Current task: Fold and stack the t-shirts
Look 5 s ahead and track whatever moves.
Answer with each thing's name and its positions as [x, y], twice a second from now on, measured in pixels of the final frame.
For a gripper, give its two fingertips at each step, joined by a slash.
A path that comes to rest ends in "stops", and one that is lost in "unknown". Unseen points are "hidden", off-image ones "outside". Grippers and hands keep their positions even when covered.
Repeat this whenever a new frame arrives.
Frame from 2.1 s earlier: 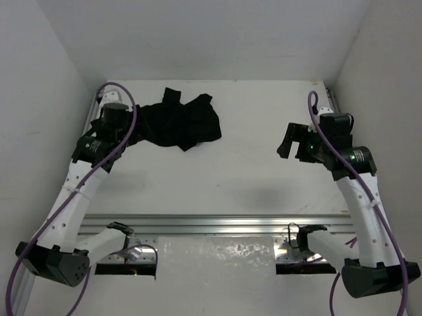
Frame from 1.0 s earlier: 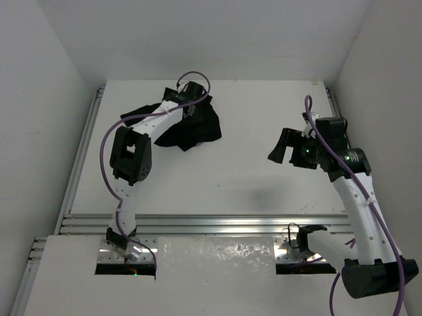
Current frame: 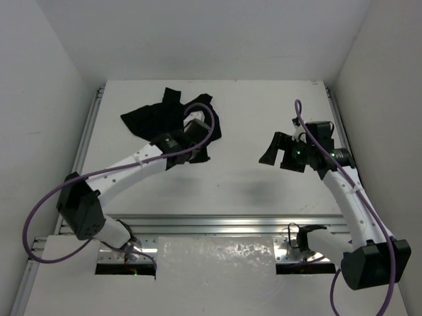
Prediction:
black t-shirt: [177, 121] [177, 121] [177, 121] [177, 121] [187, 133] [221, 168] stops
robot's left gripper: [203, 154]/[205, 154] [183, 139]/[198, 136] [194, 133]/[197, 133] [197, 136]/[197, 136] [237, 163]/[237, 163] [220, 177]/[240, 169] [139, 187]/[152, 175] [150, 179]/[154, 176] [147, 175]/[147, 175] [149, 178]/[149, 178] [149, 178]/[149, 178]
robot's right gripper: [260, 160]/[279, 165] [256, 162]/[274, 167] [258, 168]/[276, 172] [258, 169]/[277, 173] [256, 160]/[275, 165] [276, 163]/[296, 173] [277, 199]/[297, 210] [278, 198]/[298, 209] [279, 207]/[294, 216] [283, 206]/[298, 213] [286, 206]/[287, 206]

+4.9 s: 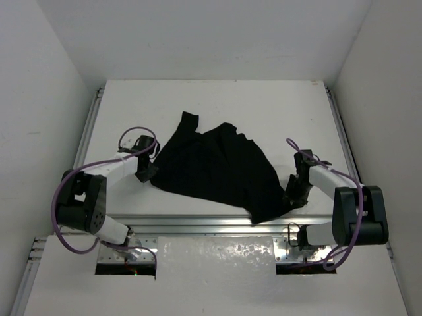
black t-shirt: [221, 168] [218, 157] [214, 136] [217, 144] [218, 155] [220, 168] [215, 169] [205, 157] [199, 147] [198, 146] [198, 151]
robot's left gripper: [149, 178]/[149, 178] [145, 139]/[145, 139] [93, 68]/[93, 68] [91, 81]/[91, 81] [69, 82]/[69, 82] [121, 103]/[121, 103] [143, 124]/[143, 124] [136, 92]/[136, 92] [131, 93]/[131, 93] [130, 105]/[130, 105] [129, 108]/[129, 108]
robot's right gripper: [285, 205]/[290, 208] [294, 167]/[294, 167] [338, 93]/[338, 93] [360, 94]/[360, 94] [393, 80]/[393, 80] [310, 79]/[310, 79] [259, 88]/[259, 88] [256, 80]/[256, 80] [254, 74]/[254, 74] [257, 91]/[257, 91] [258, 121]/[258, 121]

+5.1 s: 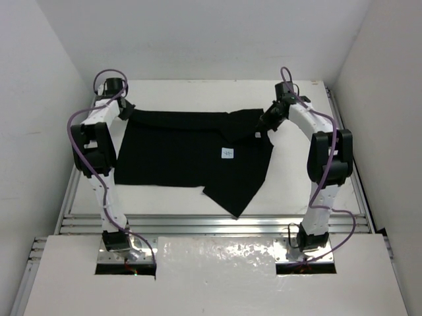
robot's left gripper: [129, 115]/[129, 115] [122, 131]/[131, 121] [117, 115]/[127, 106] [135, 116]/[136, 114] [131, 121]/[131, 121] [125, 126]/[134, 116] [116, 124]/[128, 112] [127, 115]/[135, 107] [133, 112]/[134, 111] [120, 112]/[130, 100] [98, 127]/[111, 110]
robot's right gripper: [259, 127]/[259, 127] [253, 124]/[264, 135] [257, 121]/[263, 124] [258, 123]/[258, 123] [264, 123]/[265, 124] [264, 97]/[270, 101] [261, 109]/[261, 109] [264, 112]/[264, 112] [272, 118]/[272, 118] [273, 118]/[277, 120] [276, 116]/[290, 124]

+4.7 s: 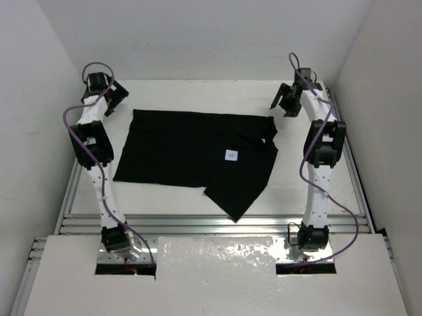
black t-shirt: [199, 153] [199, 153] [199, 153] [199, 153] [199, 153] [199, 153] [199, 153] [200, 152] [200, 149] [200, 144] [201, 139]
robot's left gripper: [113, 109]/[125, 95] [100, 155]/[114, 137] [119, 181]/[125, 172] [114, 184]/[120, 176] [118, 176]/[118, 176] [121, 175]/[121, 175] [123, 172]/[123, 172] [125, 172]/[125, 172] [124, 164]/[124, 164] [124, 158]/[124, 158] [127, 148]/[127, 148]
robot's right gripper: [272, 108]/[284, 115] [265, 138]/[280, 146] [249, 165]/[263, 171] [248, 167]/[262, 172] [238, 187]/[251, 188] [233, 218]/[246, 216] [232, 213]/[235, 213] [236, 206]/[236, 206] [239, 168]/[239, 168] [246, 148]/[246, 148] [253, 136]/[253, 136]

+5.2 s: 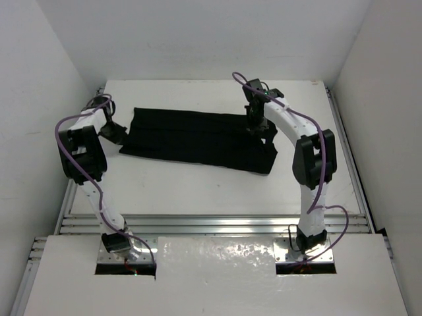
black t-shirt: [201, 138] [201, 136] [202, 134] [203, 134] [203, 134] [203, 134] [204, 133] [207, 134] [211, 134] stops
robot's left gripper: [127, 145]/[127, 145] [126, 140]/[126, 140] [126, 125]/[126, 125] [135, 120]/[135, 120] [126, 124]/[136, 112] [130, 145]/[144, 134] [133, 138]/[136, 137] [126, 143]/[138, 134] [114, 129]/[129, 117] [130, 133]/[144, 122] [131, 136]/[146, 125]
robot's right gripper: [254, 133]/[254, 133] [255, 125]/[255, 125] [259, 121]/[259, 121] [259, 121]/[259, 121] [255, 117]/[270, 117] [258, 157]/[278, 162] [265, 162]/[265, 162] [272, 161]/[285, 160] [276, 143]/[292, 148] [267, 139]/[267, 139] [262, 134]/[262, 134]

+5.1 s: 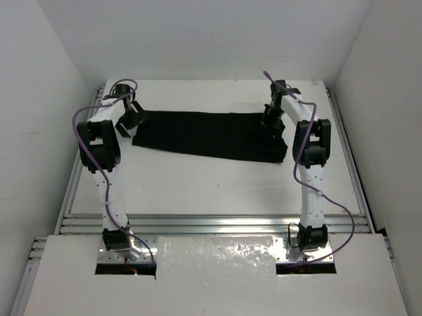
black t-shirt: [212, 135] [211, 138] [210, 139] [209, 140] [209, 141] [211, 144] [212, 154] [208, 159] stops
robot's left gripper: [133, 136]/[147, 126] [160, 172]/[177, 163] [183, 199]/[206, 194] [161, 153]/[180, 151] [161, 158]/[175, 155] [172, 168]/[178, 168] [190, 199]/[198, 200] [209, 189]/[226, 191] [175, 163]/[193, 158] [177, 210]/[190, 206] [179, 224]/[191, 220]
robot's right gripper: [262, 133]/[262, 133] [248, 120]/[249, 121] [234, 94]/[243, 100] [255, 118]/[267, 125] [251, 151]/[263, 157] [247, 143]/[260, 149] [234, 113]/[244, 119] [220, 106]/[231, 112] [245, 140]/[259, 147] [238, 214]/[249, 218] [231, 219]/[237, 221]

